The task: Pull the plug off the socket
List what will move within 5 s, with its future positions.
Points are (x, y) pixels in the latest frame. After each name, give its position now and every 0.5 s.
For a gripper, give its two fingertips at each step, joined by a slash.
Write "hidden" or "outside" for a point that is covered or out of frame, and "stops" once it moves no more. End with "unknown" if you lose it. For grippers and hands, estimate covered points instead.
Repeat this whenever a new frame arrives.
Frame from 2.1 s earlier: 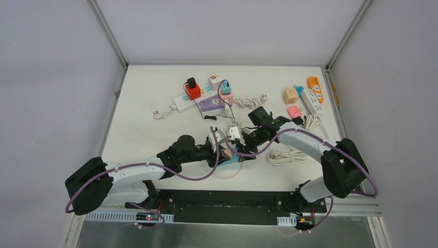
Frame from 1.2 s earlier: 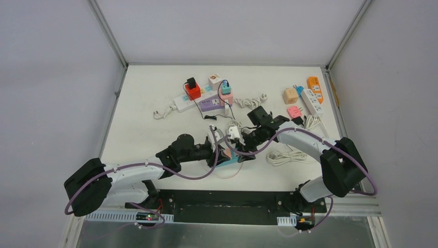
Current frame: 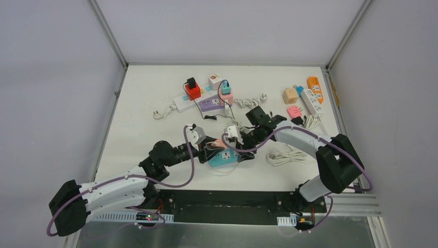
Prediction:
pink plug: (217, 144) (214, 155) (215, 158) (222, 150) (227, 141) (219, 137) (230, 132) (250, 125) (269, 119) hidden hidden
teal power strip: (224, 158) (224, 148) (222, 151) stops
robot's left gripper: (221, 140)/(223, 145) (218, 151)/(220, 156) (219, 154)/(220, 159) (225, 153)/(226, 159) (232, 135)/(232, 142) (220, 130)/(221, 138) (224, 132)/(225, 138) (246, 124)/(247, 130) (276, 117)/(278, 121) (287, 112)/(290, 115) (291, 108)/(295, 111)
robot's right gripper: (238, 160)/(236, 151) (234, 154)/(235, 145) (229, 160)/(231, 145) (239, 155)/(236, 137) (235, 174)/(227, 159) (234, 162)/(234, 162) (253, 130)/(253, 130) (290, 85)/(290, 85) (307, 112)/(312, 111) (312, 115)/(327, 112) (308, 115)/(322, 112)

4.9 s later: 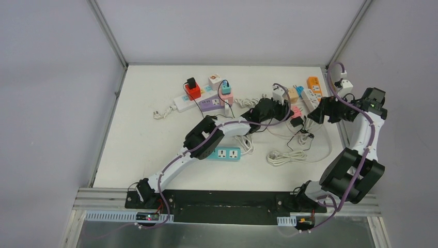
teal power strip: (222, 153) (222, 153) (222, 153) (222, 153) (222, 153) (222, 153) (222, 153) (222, 153) (221, 155) (221, 162) (216, 162)
robot's left gripper: (290, 109)/(294, 111) (286, 108)/(300, 117) (291, 94)/(306, 106) (263, 114)/(276, 130) (220, 117)/(237, 131) (197, 133)/(215, 142) (211, 131)/(227, 142) (242, 136)/(250, 152) (247, 141)/(251, 155) (250, 148)/(251, 149) (242, 144)/(243, 145)
robot's right gripper: (309, 115)/(322, 112) (307, 117)/(320, 113) (304, 119)/(317, 114) (299, 127)/(311, 117) (275, 141)/(281, 124) (271, 140)/(279, 125) (272, 140)/(282, 127) stops

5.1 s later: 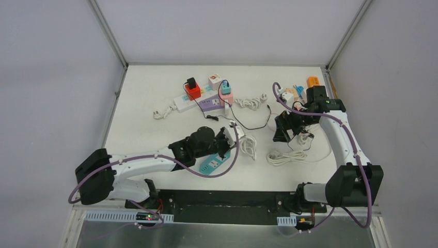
teal power strip: (215, 161) (201, 142) (181, 123) (160, 112) (144, 105) (144, 99) (149, 103) stops
robot's left gripper: (238, 140)/(238, 141) (211, 120)/(212, 121) (184, 94)/(185, 95) (146, 74)/(147, 74) (140, 79)/(140, 79) (142, 75)/(144, 75) (135, 72)/(146, 72) (139, 63)/(150, 59) (155, 84)/(173, 88) (160, 104)/(179, 110) (160, 105)/(178, 110)
robot's right gripper: (274, 139)/(283, 129) (274, 139)/(283, 129) (273, 139)/(283, 129) (272, 141)/(280, 131) (271, 141)/(280, 131) (272, 140)/(280, 131) (271, 140)/(278, 131) (268, 140)/(274, 130) (264, 138)/(269, 124) (259, 120)/(265, 107) (257, 121)/(264, 109)

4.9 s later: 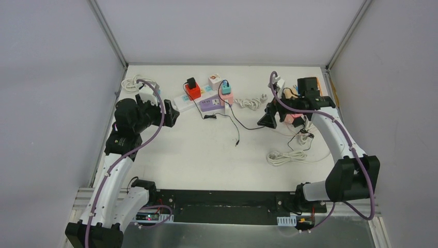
robot's right gripper: (258, 123)/(264, 111) (248, 109)/(258, 101) (239, 99)/(250, 93) (234, 96)/(246, 91) (229, 97)/(242, 94) (229, 97)/(242, 94) (229, 97)/(242, 94) (229, 97)/(242, 94) (220, 99)/(234, 96) (219, 98)/(233, 95) (225, 97)/(236, 94)

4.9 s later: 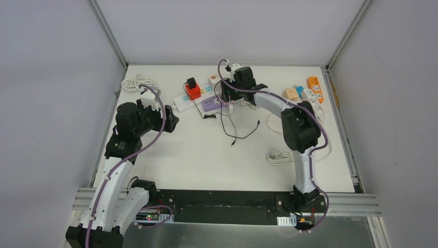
purple power strip: (216, 103) (242, 108) (242, 124) (235, 138) (227, 153) (227, 153) (227, 153) (228, 153) (228, 154) (227, 154) (223, 153)
pink cube adapter with teal plug: (229, 95) (255, 100) (253, 112) (244, 123) (235, 135) stops
robot's left gripper: (160, 110)/(178, 116) (161, 110)/(178, 117) (162, 111)/(180, 117) (165, 111)/(181, 119) (171, 110)/(186, 119) (185, 108)/(197, 120) (208, 124)/(218, 137) (223, 131)/(232, 142) (230, 127)/(241, 135) (233, 127)/(238, 131) (232, 128)/(235, 132)
robot's right gripper: (223, 97)/(234, 93) (250, 101)/(260, 97) (246, 120)/(253, 113) (233, 144)/(236, 131) (237, 141)/(242, 124) (252, 139)/(255, 120) (248, 140)/(250, 122) (247, 136)/(252, 127) (248, 132)/(253, 125) (248, 132)/(254, 126) (246, 128)/(252, 123)

